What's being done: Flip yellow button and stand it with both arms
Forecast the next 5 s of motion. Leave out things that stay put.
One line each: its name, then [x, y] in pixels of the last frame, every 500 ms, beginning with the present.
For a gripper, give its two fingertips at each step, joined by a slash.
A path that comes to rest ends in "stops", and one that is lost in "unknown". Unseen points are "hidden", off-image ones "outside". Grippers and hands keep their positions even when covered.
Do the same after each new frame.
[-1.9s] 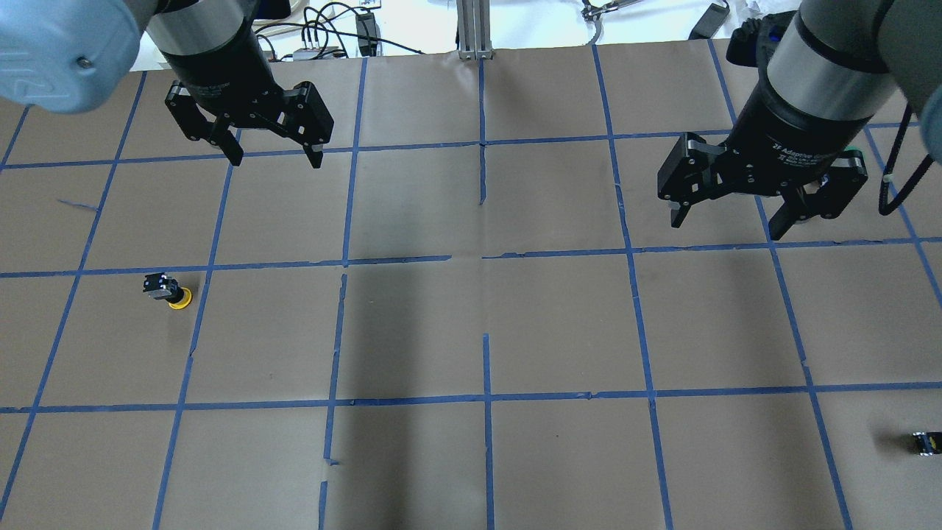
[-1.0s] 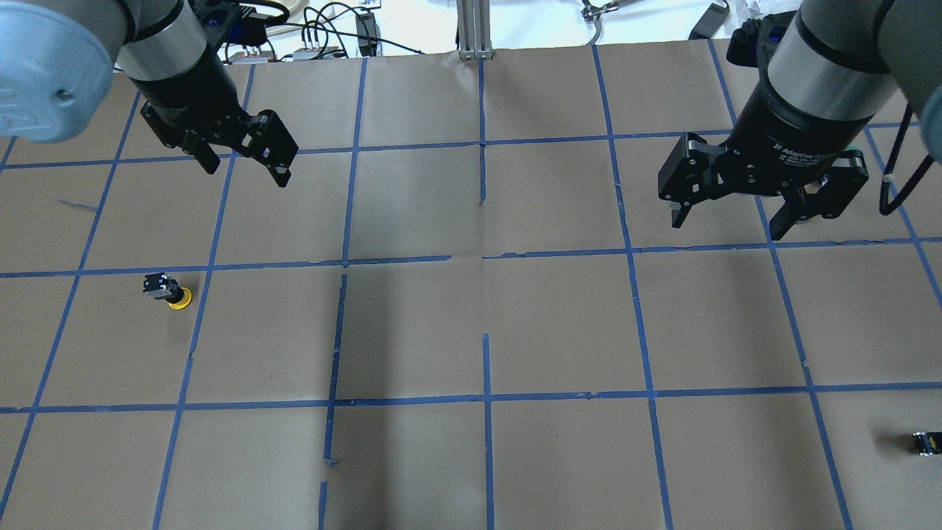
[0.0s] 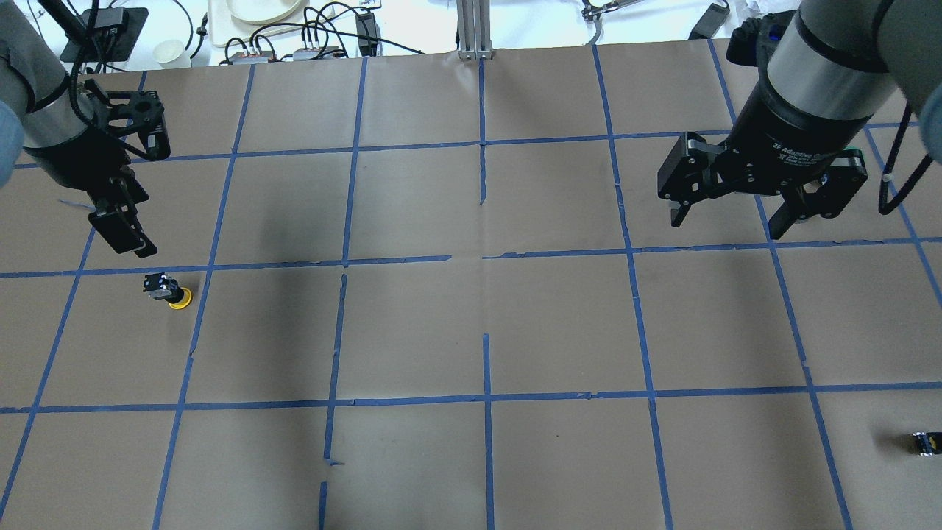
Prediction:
yellow push button: [168, 292] [168, 292] [168, 292] [168, 291] [168, 290] [168, 289] [177, 275] [237, 242] [304, 218] [362, 197] [420, 164]
robot's left gripper: [142, 204]/[151, 253] [159, 222]/[151, 273] [165, 256]/[152, 305] [166, 258]/[154, 306] [166, 258]/[154, 306] [166, 266]/[158, 299] [169, 263]/[166, 281] [225, 230]/[225, 248] [288, 206]/[291, 223] [351, 190]/[356, 206] [419, 153]/[424, 171]
robot's right gripper: [677, 220]/[766, 232] [677, 220]/[766, 232] [677, 219]/[766, 232] [677, 220]/[766, 232] [676, 220]/[765, 232] [683, 191]/[767, 212] [671, 179]/[747, 214] [623, 153]/[679, 210] [597, 110]/[626, 183] [570, 101]/[589, 173] [561, 109]/[579, 177]

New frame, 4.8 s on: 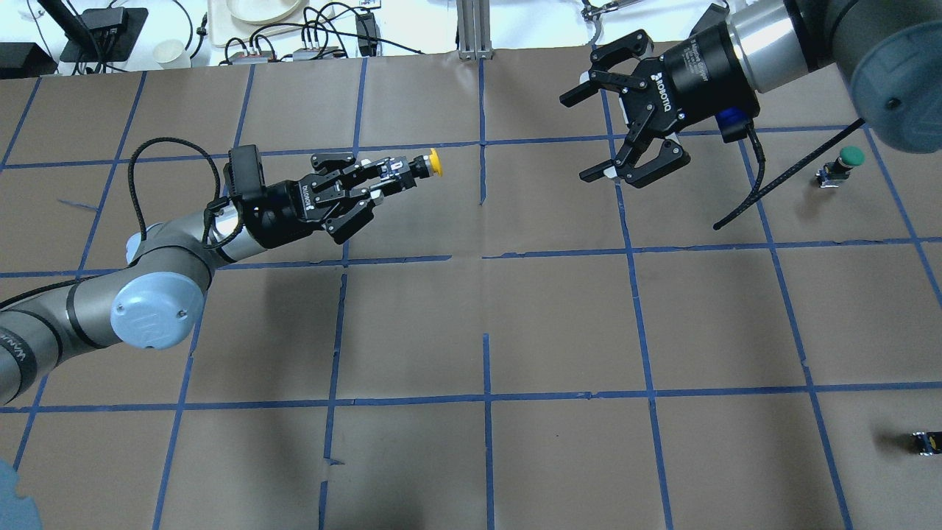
yellow push button: [411, 169] [442, 153] [473, 136] [497, 123] [497, 122] [497, 122] [497, 120] [496, 120] [496, 121] [529, 110] [563, 102]
robot's left gripper: [396, 162]/[402, 180] [462, 139]/[468, 160] [478, 128]/[484, 151] [477, 119]/[483, 142] [477, 118]/[483, 141] [477, 119]/[483, 142] [477, 116]/[483, 140] [477, 117]/[483, 140] [477, 116]/[483, 143] [477, 113]/[486, 175] [489, 107]/[494, 167]
robot's right gripper: [563, 106]/[580, 176] [553, 108]/[571, 176] [542, 77]/[555, 149] [529, 70]/[543, 147] [514, 68]/[530, 150] [511, 73]/[528, 153] [509, 78]/[524, 152] [505, 98]/[512, 135] [505, 98]/[513, 135] [512, 94]/[520, 131] [572, 77]/[578, 113]

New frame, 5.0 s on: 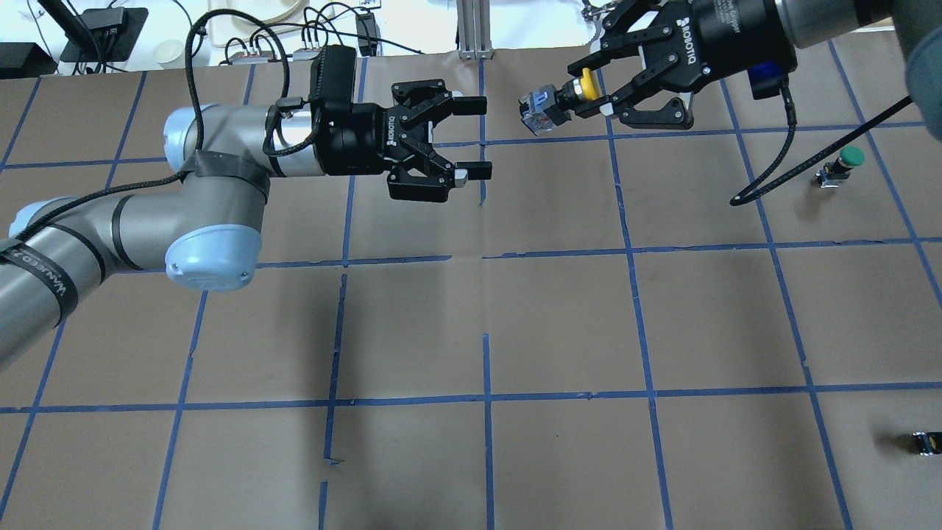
yellow push button: [561, 100] [631, 144] [702, 187] [767, 214] [809, 228] [849, 242] [869, 253] [881, 262] [878, 266] [874, 271] [873, 273]
robot's left gripper: [490, 108]/[495, 168] [449, 134]/[462, 184] [378, 168]/[396, 212] [312, 149]/[337, 193] [286, 150]/[324, 189] [276, 143]/[336, 163] [263, 134]/[327, 151] [255, 146]/[325, 153] [254, 147]/[324, 150] [245, 147]/[315, 150] [243, 147]/[314, 149]
robot's right gripper: [570, 77]/[576, 113] [638, 119]/[651, 150] [698, 166]/[719, 190] [760, 195]/[783, 217] [805, 223]/[827, 243] [847, 229]/[868, 249] [872, 236]/[890, 256] [880, 246]/[897, 266] [877, 249]/[893, 270] [872, 254]/[889, 275] [872, 257]/[889, 277]

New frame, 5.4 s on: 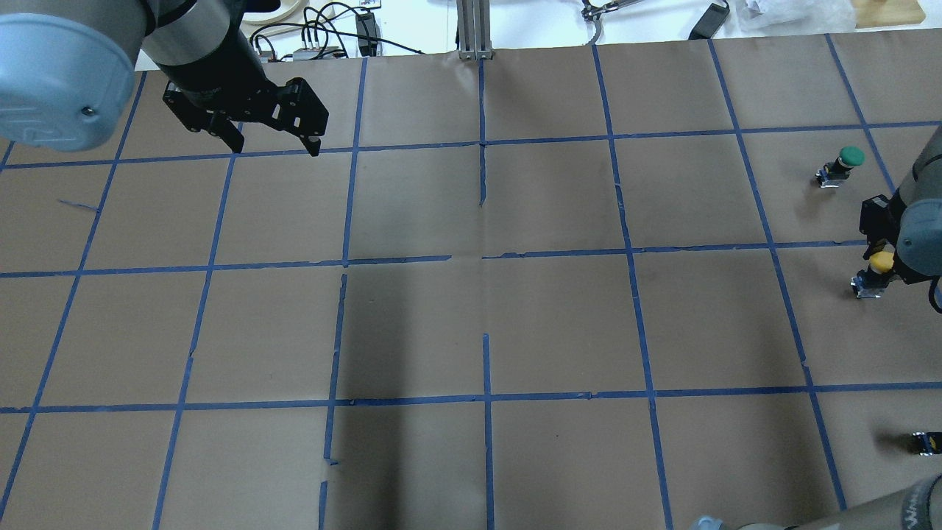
robot's right gripper: [871, 258]/[888, 279] [870, 259]/[888, 280] [869, 259]/[889, 282] [870, 257]/[896, 288] [882, 259]/[913, 295] [896, 215]/outside [843, 178]/[903, 218] [771, 156]/[841, 189] [715, 180]/[802, 190] [702, 227]/[793, 233] [693, 225]/[780, 227]

